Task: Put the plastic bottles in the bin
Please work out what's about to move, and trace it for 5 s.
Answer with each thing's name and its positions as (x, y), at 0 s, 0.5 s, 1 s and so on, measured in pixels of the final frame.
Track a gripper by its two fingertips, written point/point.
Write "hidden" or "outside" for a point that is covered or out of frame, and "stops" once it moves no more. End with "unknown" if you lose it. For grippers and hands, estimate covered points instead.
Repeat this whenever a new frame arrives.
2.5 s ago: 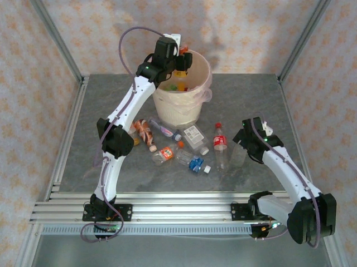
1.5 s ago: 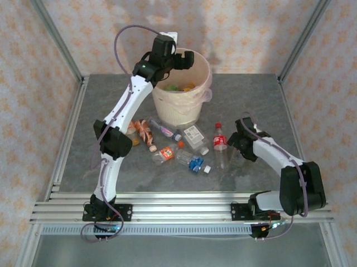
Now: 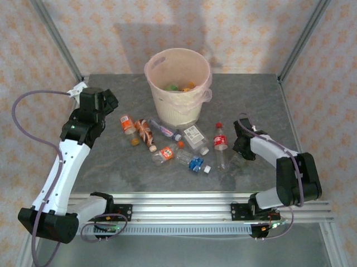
plain clear bottle: (242, 149) (248, 132) (223, 93) (200, 59) (186, 60) (181, 72) (176, 80) (170, 87) stops
robot's left gripper: (86, 108)/(106, 95) (85, 124)/(103, 110) (94, 126)/(111, 113) (97, 125)/(114, 112) (99, 125)/(116, 112) (102, 126)/(118, 113) (107, 127)/(123, 115) (112, 130)/(128, 119) (117, 129)/(131, 120) (118, 132)/(131, 124) (119, 131)/(128, 125)
robot's right gripper: (240, 148)/(249, 153) (246, 131)/(255, 136) (221, 88)/(232, 92) (192, 53)/(203, 55) (179, 60)/(189, 60) (176, 73)/(186, 73) (173, 76)/(189, 75) (176, 71)/(198, 69) (202, 80)/(226, 81) (226, 101)/(250, 107) (231, 116)/(254, 123)

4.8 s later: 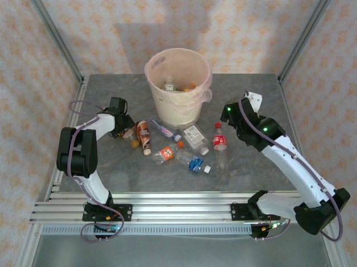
orange-label bottle with yellow cap: (128, 132) (124, 126) (122, 113) (134, 76) (157, 55) (172, 58) (178, 64) (180, 79) (180, 82) stops
red-label cola bottle: (221, 147) (221, 147) (221, 147) (221, 147) (221, 147) (221, 147) (221, 147) (221, 147) (224, 147) (227, 143) (223, 126)
robot's left gripper: (119, 132)/(129, 125) (117, 130)/(126, 124) (107, 111)/(117, 105) (119, 66)/(129, 60) (148, 43)/(159, 38) (165, 47)/(175, 45) (169, 55)/(181, 53) (170, 58)/(188, 56) (156, 53)/(178, 51) (126, 67)/(151, 63) (90, 103)/(113, 92)
robot's right gripper: (230, 110)/(254, 117) (233, 123)/(255, 131) (232, 132)/(252, 140) (229, 134)/(249, 142) (228, 134)/(248, 142) (229, 135)/(249, 143) (224, 140)/(244, 148) (217, 148)/(236, 154) (219, 151)/(235, 155) (220, 148)/(231, 151) (228, 136)/(236, 139)

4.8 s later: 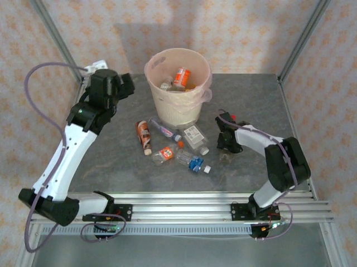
red-label cola bottle: (229, 140) (216, 104) (203, 68) (185, 43) (174, 57) (174, 75) (176, 78) stops
robot's left gripper: (100, 86)/(124, 78) (96, 113)/(117, 102) (105, 123)/(125, 113) (108, 125)/(127, 116) (109, 125)/(128, 115) (111, 126)/(130, 116) (115, 127)/(134, 118) (123, 133)/(141, 126) (131, 136)/(148, 130) (133, 137)/(149, 133) (133, 136)/(143, 133)
robot's right gripper: (223, 145)/(232, 148) (228, 113)/(237, 115) (204, 68)/(214, 70) (177, 52)/(187, 53) (167, 65)/(175, 66) (160, 72)/(177, 72) (164, 69)/(186, 69) (194, 83)/(218, 84) (216, 100)/(240, 105) (219, 105)/(242, 111) (220, 109)/(243, 115)

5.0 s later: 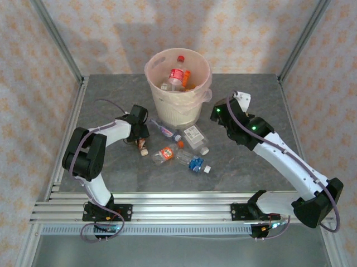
brown coffee bottle: (141, 137) (133, 113) (150, 73) (164, 72) (179, 78) (192, 89) stops
square clear bottle with white label: (195, 138) (195, 138) (195, 138) (195, 138) (195, 138) (195, 138) (195, 138) (194, 138) (194, 138) (196, 137) (213, 131)
robot's left gripper: (133, 136)/(143, 133) (125, 109)/(136, 105) (141, 66)/(153, 63) (160, 53)/(172, 51) (163, 62)/(180, 60) (158, 61)/(179, 58) (140, 55)/(164, 51) (136, 61)/(160, 58) (135, 63)/(159, 59) (135, 64)/(158, 60) (127, 65)/(151, 61)
robot's right gripper: (220, 109)/(243, 115) (220, 120)/(242, 126) (214, 133)/(236, 135) (212, 138)/(233, 140) (203, 143)/(223, 144) (198, 146)/(217, 144) (192, 143)/(211, 139) (189, 141)/(207, 135) (188, 143)/(205, 136) (191, 144)/(207, 138) (206, 138)/(221, 135)

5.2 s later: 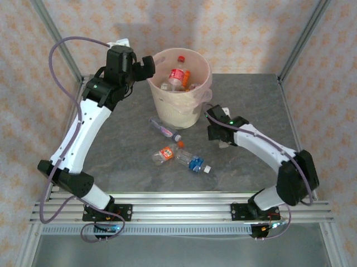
square clear bottle with white label: (220, 129) (219, 89) (198, 62) (178, 67) (170, 73) (165, 78) stops
robot's left gripper: (123, 66)/(147, 61) (111, 79)/(135, 71) (113, 95)/(135, 87) (117, 101)/(138, 93) (119, 105)/(139, 98) (124, 115)/(145, 110) (144, 134)/(163, 138) (145, 143)/(164, 149) (137, 143)/(158, 144) (133, 145)/(154, 144) (133, 146)/(153, 144)
robot's right gripper: (215, 132)/(231, 131) (220, 96)/(239, 97) (189, 66)/(208, 66) (171, 71)/(187, 70) (162, 78)/(182, 76) (166, 72)/(188, 70) (195, 74)/(220, 73) (210, 127)/(233, 127) (192, 162)/(211, 152) (185, 168)/(201, 155) (187, 166)/(199, 157)

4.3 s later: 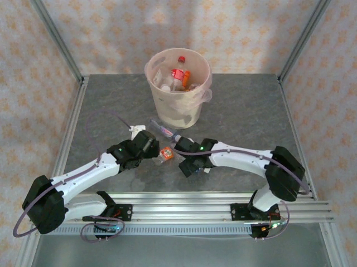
blue-label water bottle: (192, 161) (193, 162) (194, 163) (196, 130) (199, 89) (194, 87) (188, 85) (183, 83) (185, 84) stops
robot's left gripper: (133, 145)/(154, 145) (133, 146)/(153, 144) (133, 147)/(154, 145) (134, 146)/(154, 145) (136, 146)/(156, 145) (140, 144)/(160, 144) (146, 143)/(165, 146) (150, 140)/(168, 148) (152, 144)/(168, 155) (156, 144)/(172, 155) (162, 149)/(172, 158)
robot's right gripper: (188, 168)/(205, 156) (185, 167)/(199, 156) (191, 164)/(198, 159) (198, 146)/(207, 142) (194, 86)/(206, 84) (179, 63)/(189, 62) (171, 72)/(183, 69) (168, 73)/(189, 67) (191, 61)/(217, 58) (213, 74)/(240, 75) (226, 84)/(253, 88)

